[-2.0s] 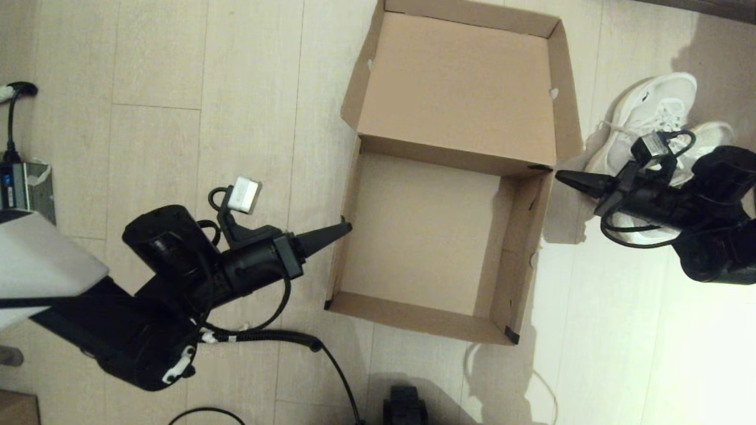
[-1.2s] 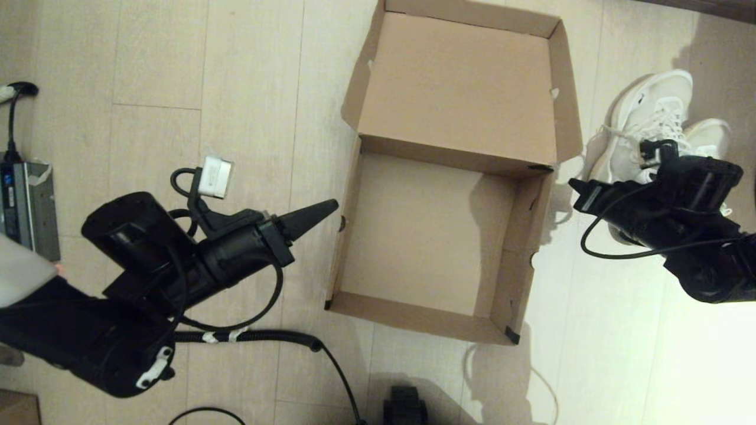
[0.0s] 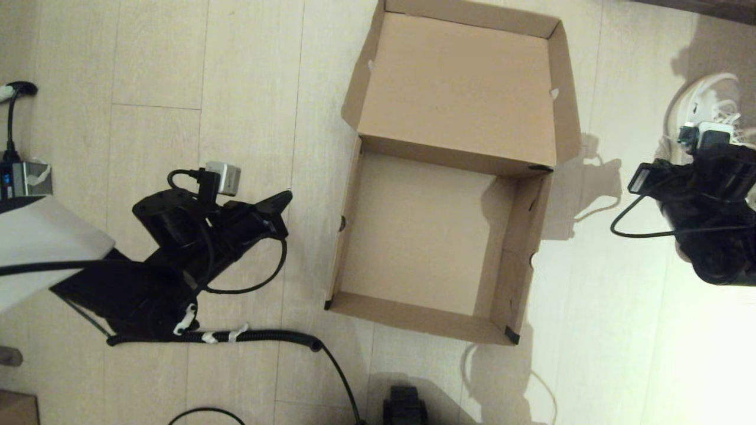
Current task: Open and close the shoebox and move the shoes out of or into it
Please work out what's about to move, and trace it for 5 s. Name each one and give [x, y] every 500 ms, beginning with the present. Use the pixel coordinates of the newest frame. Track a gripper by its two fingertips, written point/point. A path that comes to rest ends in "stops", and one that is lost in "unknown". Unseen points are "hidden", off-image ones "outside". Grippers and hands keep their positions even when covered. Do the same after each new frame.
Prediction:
brown cardboard shoebox: [451, 169] [453, 169] [457, 170] [461, 171] [465, 171] [465, 171] [465, 171] [466, 171] stops
robot's left gripper: [286, 201]/[288, 201] [306, 211]/[307, 211] [335, 246]/[337, 246] [347, 265]/[349, 265] [308, 204]/[310, 204] [304, 111]/[305, 111] [326, 108]/[327, 108] [350, 117]/[351, 117] [356, 125]/[357, 125] [370, 134]/[370, 134] [376, 138]/[376, 138]
robot's right gripper: [660, 166]/[663, 166] [612, 196]/[613, 196] [615, 196]/[617, 196] [625, 189]/[627, 189] [629, 158]/[630, 159] [608, 151]/[610, 152] [590, 147]/[591, 148] [581, 140]/[581, 141] [576, 128]/[576, 130] [574, 123]/[574, 124] [573, 99]/[572, 101]

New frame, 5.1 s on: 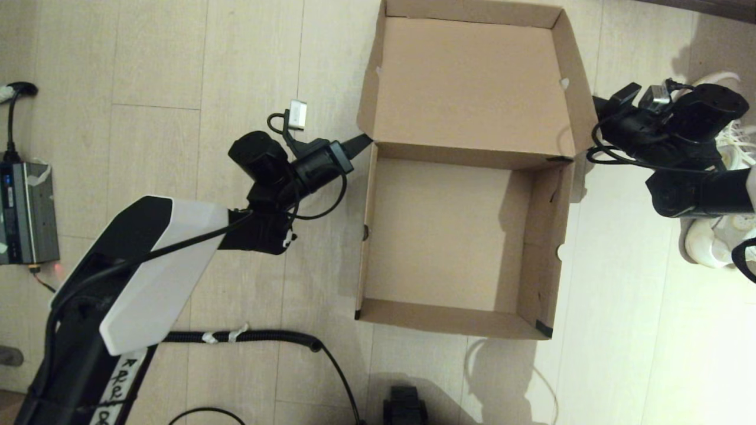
robot's left gripper: [376, 138]/[376, 138] [376, 139]/[377, 138] [378, 139]/[378, 139] [381, 142]/[381, 142] [381, 143]/[382, 143] [381, 144]/[382, 144] [381, 145]/[382, 145] [381, 145]/[382, 145] [354, 137]/[354, 137] [351, 135]/[351, 135] [354, 129]/[355, 129]
robot's right gripper: [573, 95]/[572, 97] [563, 106]/[563, 108] [564, 99]/[563, 100] [569, 89]/[568, 91] [564, 83]/[563, 84] [557, 90]/[555, 92] [562, 82]/[560, 84] [554, 91]/[552, 93] [553, 92]/[551, 94] [552, 80]/[551, 83] [555, 82]/[553, 85]

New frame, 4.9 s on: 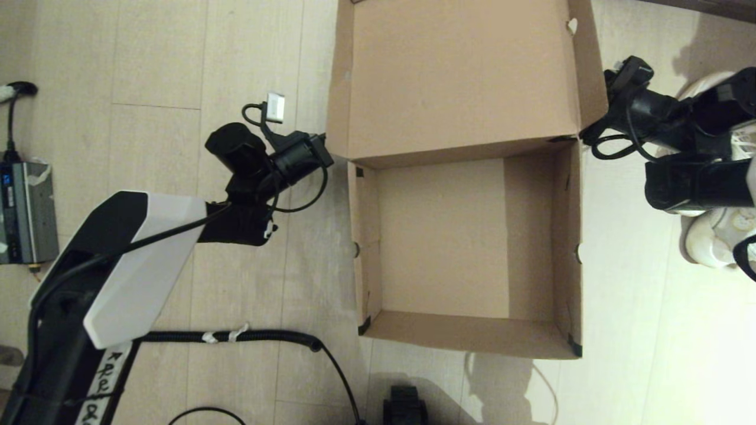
brown cardboard shoebox: [467, 165] [469, 158] [462, 151] [456, 147] [456, 148] [458, 161] [466, 185] [471, 200] stops
robot's left gripper: [353, 131]/[353, 131] [360, 112]/[360, 112] [359, 98]/[360, 98] [353, 102]/[354, 102] [359, 111]/[360, 111] [362, 127]/[362, 127] [364, 162]/[365, 162] [361, 178]/[362, 179] [362, 177]/[363, 177] [361, 174]/[361, 174] [361, 163]/[362, 163]
robot's right gripper: [556, 79]/[554, 81] [551, 90]/[550, 93] [546, 102]/[545, 104] [539, 108]/[538, 110] [537, 109]/[536, 111] [533, 120]/[532, 122] [539, 153]/[538, 154] [549, 193]/[549, 195] [553, 190]/[552, 191] [566, 162]/[566, 163] [582, 144]/[582, 145]

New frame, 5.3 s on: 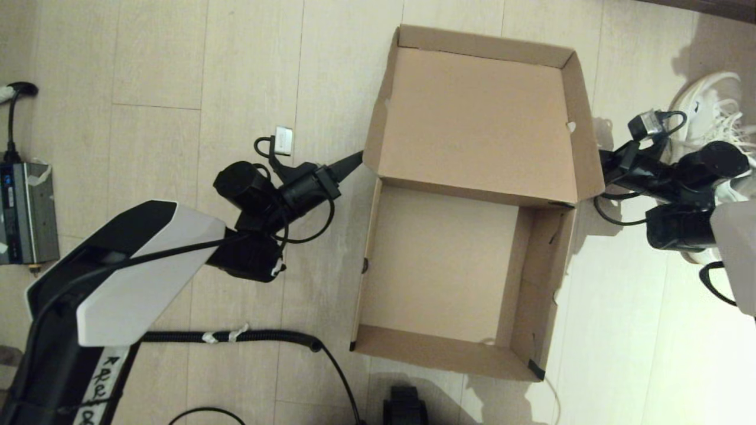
brown cardboard shoebox: [471, 201] [471, 199] [472, 179] [471, 184] [475, 185] stops
robot's left gripper: [365, 161]/[365, 161] [365, 161]/[365, 161] [365, 160]/[365, 160] [359, 152]/[359, 153] [351, 143]/[351, 143] [296, 96]/[297, 96] [196, 110]/[198, 110] [205, 72]/[206, 72] [290, 84]/[291, 84] [340, 97]/[341, 97] [359, 111]/[360, 111]
robot's right gripper: [568, 148]/[567, 149] [556, 143]/[556, 143] [564, 122]/[563, 123] [589, 111]/[588, 112] [618, 95]/[617, 96] [652, 119]/[652, 120] [668, 178]/[669, 179] [689, 87]/[691, 88] [587, 103]/[587, 104] [576, 96]/[576, 97] [572, 104]/[572, 105]

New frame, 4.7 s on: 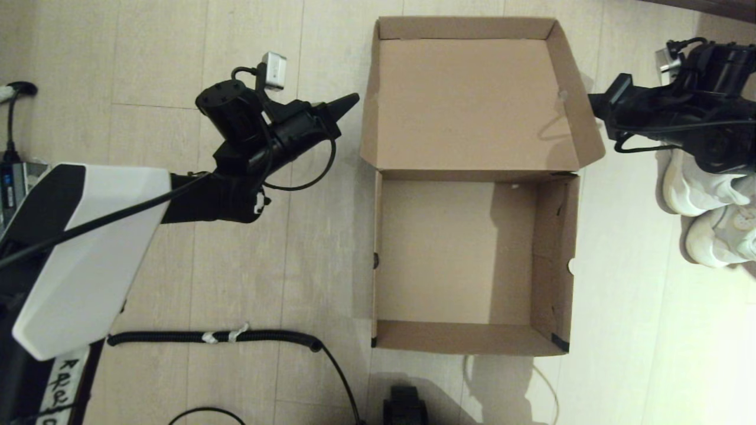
brown cardboard shoebox: [477, 185] [478, 185] [482, 173] [486, 160] [495, 148] [505, 141] [512, 139] [514, 139] [516, 139] [522, 140] [528, 142]
robot's left gripper: [351, 103]/[352, 103] [368, 120]/[369, 120] [374, 121]/[375, 121] [384, 103]/[385, 103] [389, 70]/[391, 70] [398, 51]/[399, 50] [414, 48]/[415, 48] [418, 52]/[420, 52] [418, 34]/[419, 34] [417, 40]/[419, 40] [418, 42]/[419, 41]
robot's right gripper: [574, 99]/[575, 100] [570, 109]/[571, 110] [568, 105]/[568, 106] [582, 86]/[582, 87] [603, 67]/[603, 68] [618, 60]/[618, 62] [628, 49]/[627, 51] [633, 46]/[633, 48] [632, 50]/[631, 52] [636, 45]/[636, 47] [643, 43]/[643, 44]

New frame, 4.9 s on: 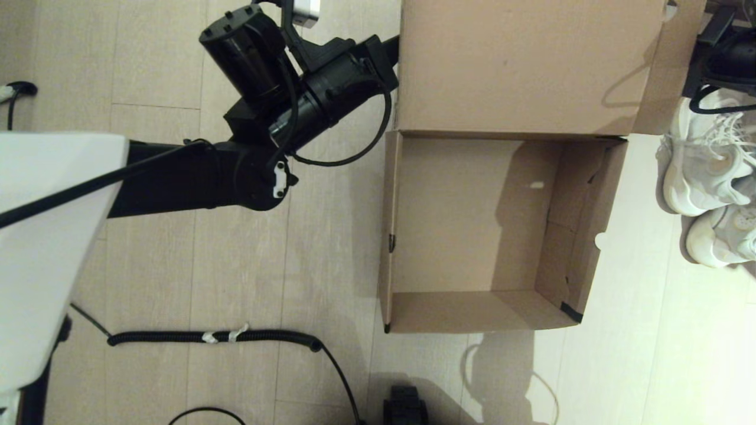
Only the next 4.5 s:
brown cardboard shoebox: [527, 142] [531, 143] [533, 142] [535, 142] [537, 141] [547, 140] [560, 151] [554, 216] [535, 232] [532, 230]
robot's left gripper: [417, 41]/[419, 40] [419, 43]/[420, 43] [419, 39]/[420, 39] [415, 25]/[416, 25] outside outside outside [530, 196]/[534, 198] [371, 323]/[372, 327] [325, 246]/[327, 247]
robot's right gripper: [641, 42]/[641, 44] [650, 38]/[650, 40] [663, 12]/[662, 14] [677, 1]/[677, 4] outside outside outside outside outside outside

